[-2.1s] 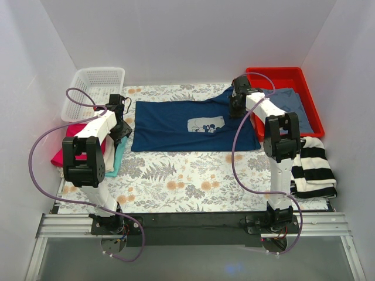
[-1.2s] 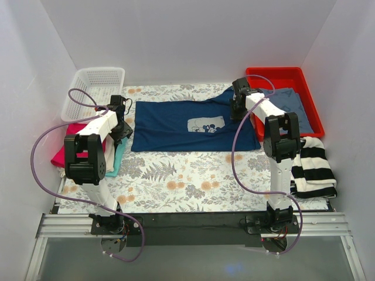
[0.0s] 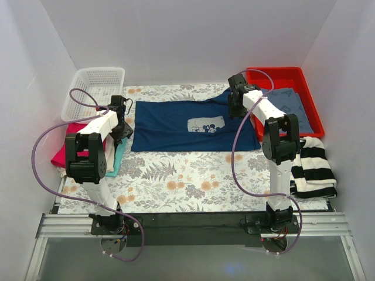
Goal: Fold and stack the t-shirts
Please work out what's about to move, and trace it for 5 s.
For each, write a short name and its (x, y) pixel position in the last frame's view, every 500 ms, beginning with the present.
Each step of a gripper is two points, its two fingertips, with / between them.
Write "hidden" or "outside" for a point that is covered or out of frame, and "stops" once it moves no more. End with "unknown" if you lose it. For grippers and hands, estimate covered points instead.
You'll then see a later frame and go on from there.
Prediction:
robot's left gripper: (126, 142)/(128, 136) (126, 142)/(128, 136) (126, 142)/(127, 137) (126, 142)/(127, 137) (126, 142)/(127, 137) (126, 141)/(127, 136) (126, 142)/(128, 137) (126, 141)/(128, 136) (132, 138)/(134, 133) (146, 145)/(149, 140) (138, 149)/(140, 144)
robot's right gripper: (233, 118)/(240, 117) (233, 123)/(240, 123) (235, 124)/(235, 124) (232, 124)/(239, 124) (232, 126)/(236, 126) (234, 126)/(234, 126) (228, 110)/(228, 110) (216, 115)/(217, 114) (219, 112)/(228, 112) (228, 133)/(236, 132) (227, 144)/(234, 143)

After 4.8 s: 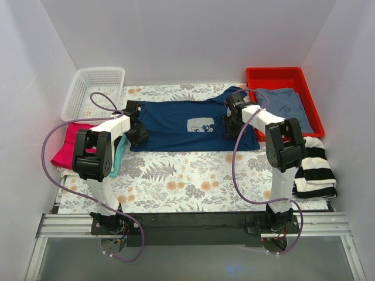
navy blue t-shirt with cartoon print: (197, 125) (193, 131) (188, 136) (187, 138) (187, 138) (187, 138) (187, 138) (187, 135) (187, 133) (188, 135) (188, 137)
robot's left gripper: (144, 145)/(146, 140) (131, 155)/(133, 149) stops
robot's right gripper: (228, 139)/(235, 138) (225, 152)/(232, 152) (235, 147)/(244, 146) (244, 165)/(251, 164) (245, 164)/(251, 164) (243, 162)/(249, 162) (253, 163)/(259, 163) (260, 157)/(266, 156) (265, 143)/(269, 143) (257, 138)/(261, 138) (246, 145)/(249, 145)

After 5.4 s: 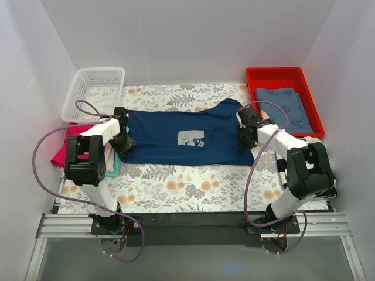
robot's left gripper: (130, 157)/(132, 151) (130, 158)/(132, 152) (129, 154)/(132, 148) (131, 129)/(134, 120) (133, 109)/(136, 100) (134, 116)/(137, 109) (135, 118)/(138, 112) (133, 116)/(133, 116) stops
robot's right gripper: (239, 148)/(242, 148) (247, 159)/(249, 159) (246, 138)/(252, 138) (230, 104)/(236, 104) (228, 108)/(233, 108) (228, 114)/(233, 114) (229, 115)/(233, 115) (231, 115)/(235, 115) (237, 107)/(242, 108) (242, 105)/(248, 105) (238, 106)/(243, 107)

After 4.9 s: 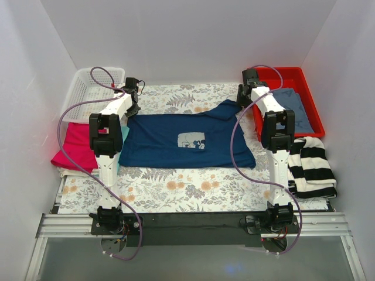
robot's left gripper: (134, 116)/(134, 116) (134, 116)/(134, 116) (135, 116)/(135, 116) (136, 118)/(138, 113) (136, 115)/(139, 111) (136, 108)/(139, 103) (137, 113)/(139, 109) (138, 110)/(138, 110) (138, 110)/(138, 110) (133, 110)/(133, 110) (132, 118)/(132, 118)
robot's right gripper: (239, 105)/(245, 106) (240, 106)/(240, 106) (244, 98)/(244, 98) (249, 90)/(249, 90) (250, 90)/(250, 90) (250, 91)/(250, 91) (250, 95)/(250, 95) (250, 96)/(250, 96) (255, 84)/(255, 84) (256, 101)/(256, 101) (259, 115)/(259, 115)

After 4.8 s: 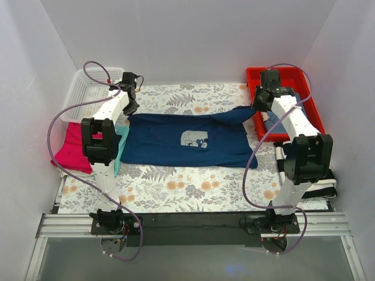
robot's left gripper: (132, 113)/(132, 113) (132, 125)/(132, 125) (131, 133)/(131, 133) (129, 140)/(131, 135) (130, 134)/(133, 128) (136, 133)/(139, 126) (136, 133)/(139, 127) (136, 133)/(140, 127) (136, 135)/(140, 128) stops
robot's right gripper: (258, 108)/(258, 108) (260, 124)/(260, 124) (260, 133)/(260, 133) (259, 146)/(261, 146) (244, 146)/(250, 146) (226, 152)/(231, 151) (225, 153)/(230, 152) (230, 153)/(231, 153) (228, 142)/(228, 142) (231, 137)/(235, 136) (233, 129)/(238, 128)

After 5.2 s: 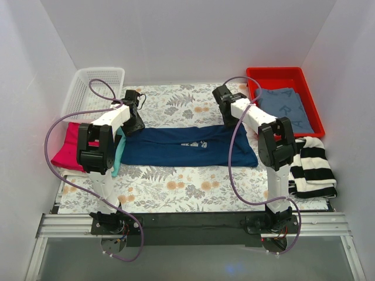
robot's right gripper: (233, 126)/(238, 125) (232, 134)/(238, 133) (229, 134)/(236, 133) (230, 135)/(235, 135) (229, 137)/(231, 136) (232, 132)/(232, 132) (231, 137)/(231, 137) (224, 156)/(224, 156) (227, 160)/(234, 159) (237, 131)/(244, 130) (236, 122)/(241, 122)

